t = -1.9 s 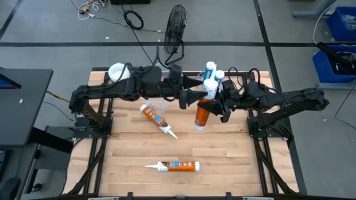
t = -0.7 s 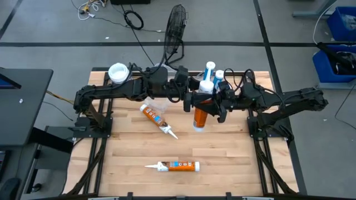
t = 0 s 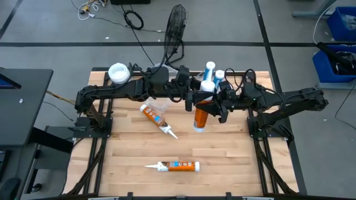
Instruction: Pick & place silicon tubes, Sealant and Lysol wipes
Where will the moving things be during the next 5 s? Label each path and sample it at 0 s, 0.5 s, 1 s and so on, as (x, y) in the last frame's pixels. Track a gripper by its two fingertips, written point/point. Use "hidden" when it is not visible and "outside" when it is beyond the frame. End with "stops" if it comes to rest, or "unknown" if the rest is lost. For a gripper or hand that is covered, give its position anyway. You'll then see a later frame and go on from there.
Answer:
orange sealant tube with white nozzle: (204, 103) (203, 104) (203, 104) (197, 97) (191, 90) (184, 84) (177, 82) (170, 80) (165, 78) stops
robot's left gripper: (212, 87)/(213, 95) (212, 88)/(214, 95) (212, 88)/(214, 95) (207, 80)/(210, 88) (195, 64)/(201, 72) (190, 68)/(196, 75) (171, 60)/(177, 67) (161, 58)/(167, 63) (166, 62)/(171, 66) (168, 64)/(173, 69) (167, 65)/(173, 69)
robot's right gripper: (195, 105)/(193, 100) (194, 106)/(193, 101) (196, 108)/(193, 100) (213, 105)/(210, 94) (216, 105)/(216, 97) (206, 107)/(207, 104) (204, 95)/(205, 94) (197, 95)/(197, 94) (191, 99)/(192, 99) stops

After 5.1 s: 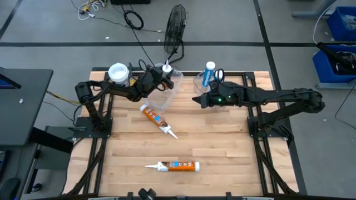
robot's left gripper: (167, 65)/(173, 70) (166, 66)/(173, 71) (165, 64)/(173, 70) (158, 54)/(168, 61) (158, 84)/(163, 99) (162, 118)/(159, 132) (166, 124)/(157, 134) (168, 124)/(159, 133) (168, 126)/(160, 134) (166, 129)/(160, 135) (166, 134)/(160, 139)
robot's right gripper: (192, 99)/(193, 98) (192, 98)/(193, 98) (192, 99)/(193, 99) (191, 99)/(192, 98) (189, 98)/(190, 97) (189, 102)/(190, 102) (190, 113)/(191, 111) (191, 123)/(192, 120) stops

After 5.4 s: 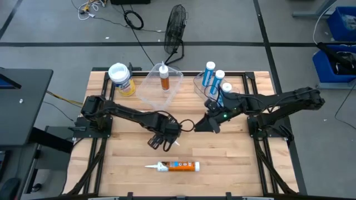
orange sealant tube with white nozzle: (158, 129) (168, 126) (178, 121) (191, 110) (195, 96) (194, 91) (197, 104) (177, 85) (167, 83) (156, 81) (152, 85)
robot's left gripper: (169, 132)/(164, 139) (177, 129)/(174, 138) (194, 105)/(197, 115) (200, 93)/(205, 102) (206, 86)/(209, 96) (204, 79)/(207, 88) (206, 93)/(209, 102) (181, 73)/(186, 81) (166, 68)/(171, 75) (156, 69)/(162, 74) (152, 73)/(158, 78)
robot's right gripper: (194, 131)/(194, 127) (212, 130)/(212, 125) (222, 124)/(222, 122) (222, 117)/(222, 117) (220, 112)/(220, 112) (213, 112)/(213, 112) (220, 115)/(220, 115) (223, 113)/(223, 113) (218, 110)/(218, 110) (215, 114)/(215, 114) (213, 118)/(213, 118)

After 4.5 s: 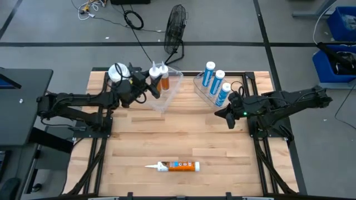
orange sealant tube with white nozzle: (156, 81) (152, 85) (151, 87) (153, 87) (155, 88) (154, 87) (154, 88) (153, 89) stops
robot's left gripper: (156, 69)/(162, 74) (152, 73)/(158, 78) (148, 75)/(155, 79) (153, 77)/(159, 82) (154, 78)/(160, 83) (153, 76)/(159, 81) (153, 77)/(159, 82) (153, 77)/(160, 82) (151, 74)/(161, 81) (142, 67)/(154, 75) (138, 68)/(150, 81)
robot's right gripper: (215, 114)/(215, 114) (213, 118)/(213, 118) (211, 117)/(211, 117) (208, 118)/(208, 118) stops

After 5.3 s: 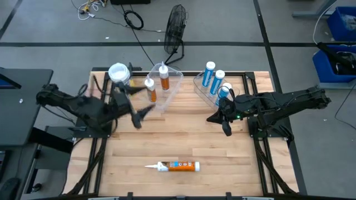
orange sealant tube with white nozzle: (175, 166) (175, 166) (175, 166) (175, 166) (175, 166) (175, 167) (176, 164) (177, 159) (179, 157) stops
robot's left gripper: (148, 86)/(156, 103) (164, 142)/(167, 154) (148, 160)/(152, 172) (144, 158)/(146, 170) (144, 157)/(146, 169) (145, 155)/(148, 167) (145, 155)/(148, 166) (145, 155)/(149, 166) (146, 153)/(150, 164) stops
robot's right gripper: (207, 120)/(207, 120) (208, 136)/(207, 131) (202, 161)/(201, 152) (193, 172)/(195, 162) (191, 170)/(192, 160) (192, 169)/(192, 158) (193, 170)/(193, 160) (195, 168)/(196, 161) (196, 162)/(198, 156) (196, 164)/(198, 153) (194, 164)/(195, 155)

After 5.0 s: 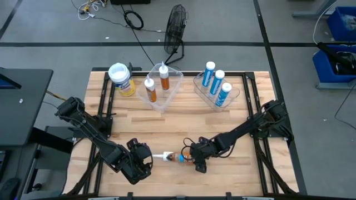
orange sealant tube with white nozzle: (181, 158) (183, 152) (184, 137) (185, 120) (184, 114) (183, 111) (183, 109) (182, 108) (182, 107) (173, 102) (166, 98)
robot's left gripper: (147, 152)/(152, 163) (149, 150)/(154, 161) (153, 145)/(159, 155) (153, 128)/(161, 137) (160, 117)/(168, 127) (172, 103)/(177, 112) (176, 92)/(179, 101) (178, 88)/(180, 95) (178, 88)/(180, 94) (173, 88)/(178, 95) (163, 87)/(171, 94)
robot's right gripper: (194, 164)/(195, 155) (196, 162)/(198, 155) (195, 152)/(198, 146) (193, 135)/(196, 130) (189, 130)/(190, 124) (187, 128)/(188, 122) (187, 129)/(188, 122) (186, 124)/(186, 118) (186, 124)/(186, 118) (185, 123)/(187, 113) (197, 113)/(197, 106)

